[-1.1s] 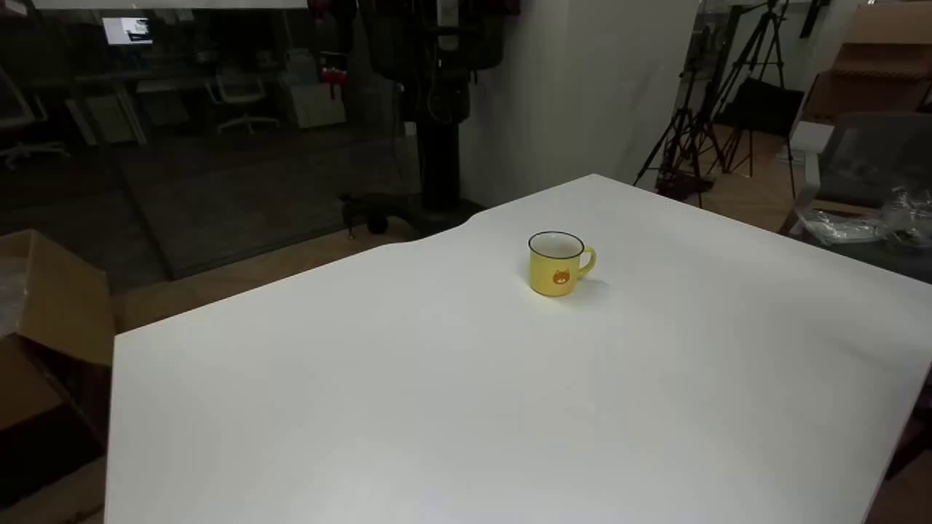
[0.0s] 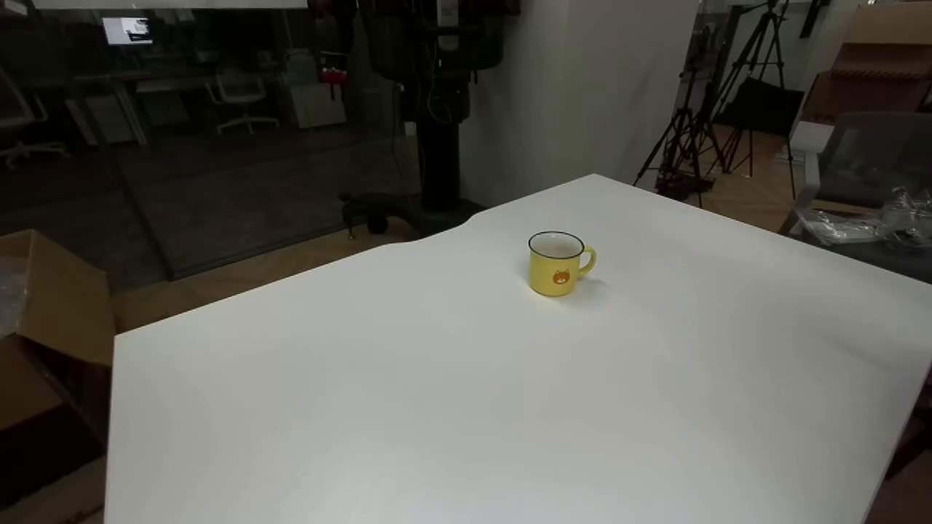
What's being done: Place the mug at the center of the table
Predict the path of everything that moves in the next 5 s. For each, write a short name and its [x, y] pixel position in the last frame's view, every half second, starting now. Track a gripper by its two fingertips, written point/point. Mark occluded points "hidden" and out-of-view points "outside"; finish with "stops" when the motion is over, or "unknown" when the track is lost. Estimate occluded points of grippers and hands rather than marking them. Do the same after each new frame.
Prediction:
gripper: outside outside [856, 36]/[857, 46] [833, 48]/[827, 58] [697, 91]/[654, 92] [643, 142]/[596, 149] [637, 170]/[597, 185] [624, 189]/[591, 210] [578, 202]/[544, 218] [574, 226]/[541, 238] [576, 235]/[544, 248]

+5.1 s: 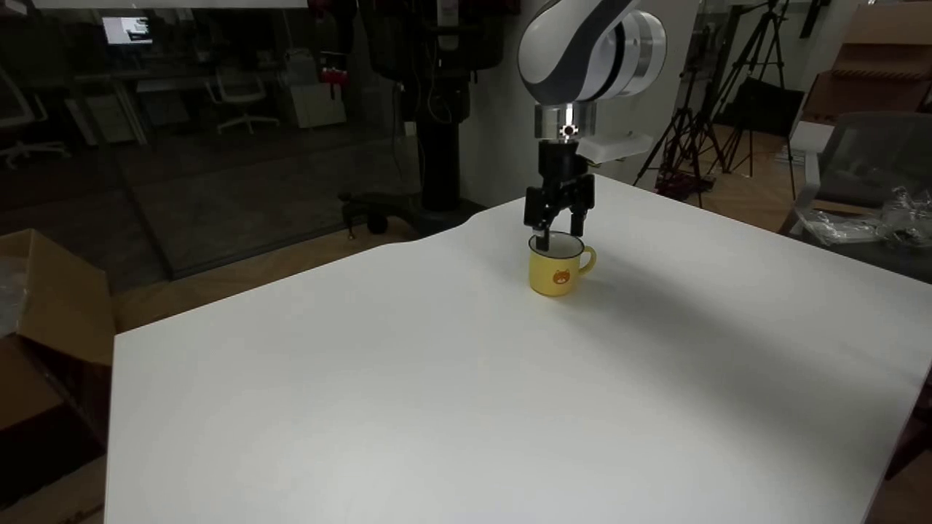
yellow mug: [558, 263] [558, 263] [558, 263] [557, 262] [555, 261] [536, 271] [545, 286] [603, 308] stops
gripper: [575, 236]/[544, 250] [564, 252]/[535, 271] [554, 264]/[538, 276] [543, 270]/[540, 272] [543, 270]/[541, 272] [519, 276]/[515, 278] [512, 288]/[508, 290] [570, 314]/[565, 316] [584, 316]/[578, 317] [580, 315]/[574, 316] [588, 317]/[558, 319]

